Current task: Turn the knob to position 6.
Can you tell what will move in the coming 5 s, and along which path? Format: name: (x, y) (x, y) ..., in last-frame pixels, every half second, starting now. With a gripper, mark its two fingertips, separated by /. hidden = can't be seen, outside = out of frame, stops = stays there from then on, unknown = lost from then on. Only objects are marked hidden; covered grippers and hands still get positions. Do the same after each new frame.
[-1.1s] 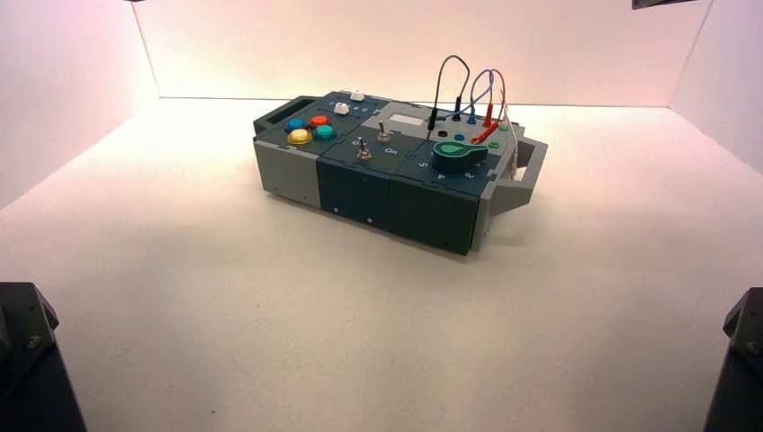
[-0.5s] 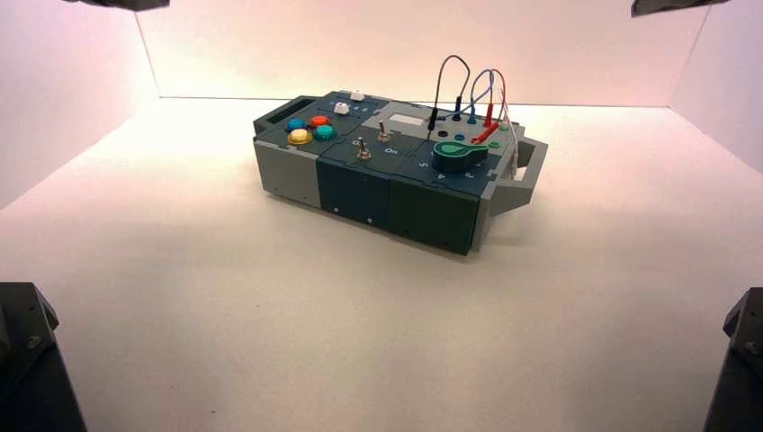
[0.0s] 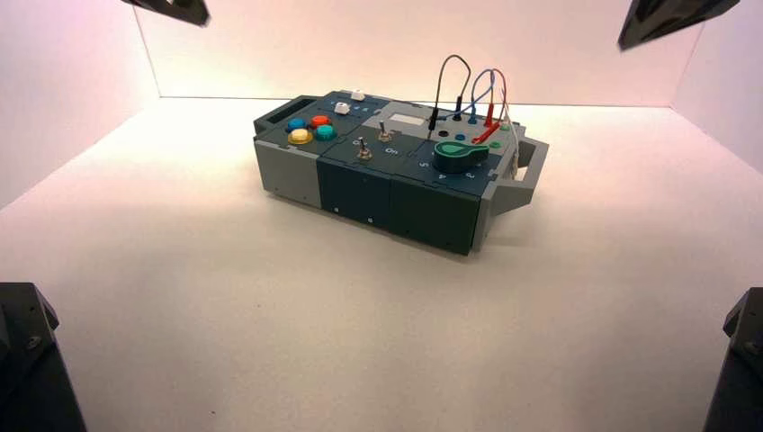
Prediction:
robot's left gripper: (195, 12)/(195, 12) (236, 41)/(236, 41) (252, 58)/(252, 58) (258, 61)/(258, 61) (261, 64)/(261, 64) stops
robot's right gripper: (635, 33)/(635, 33) (607, 72)/(607, 72) (584, 107)/(585, 107) (536, 133)/(536, 133) (505, 141)/(505, 141) (487, 147)/(487, 147) (480, 141)/(480, 141) (472, 140)/(472, 140) (466, 131)/(466, 131) (462, 133)/(462, 133) (471, 141)/(472, 140)

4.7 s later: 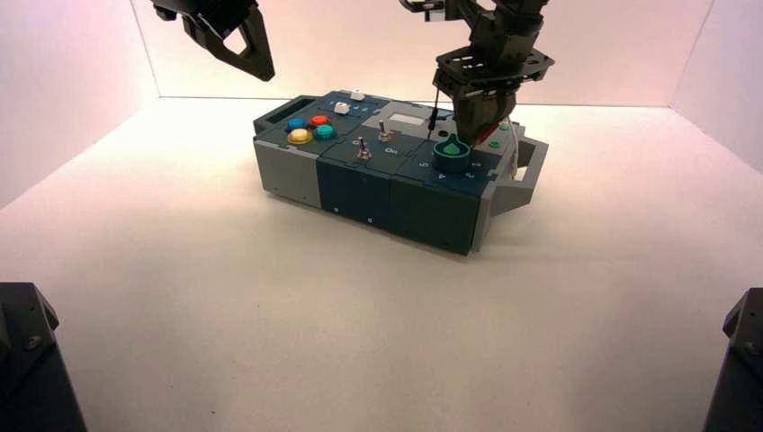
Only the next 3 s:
robot's right gripper: (465, 137)/(465, 137) (472, 140)/(472, 140) (457, 136)/(457, 136) (456, 134)/(456, 134) (452, 133)/(452, 133) (454, 123)/(454, 123) (464, 82)/(464, 82)

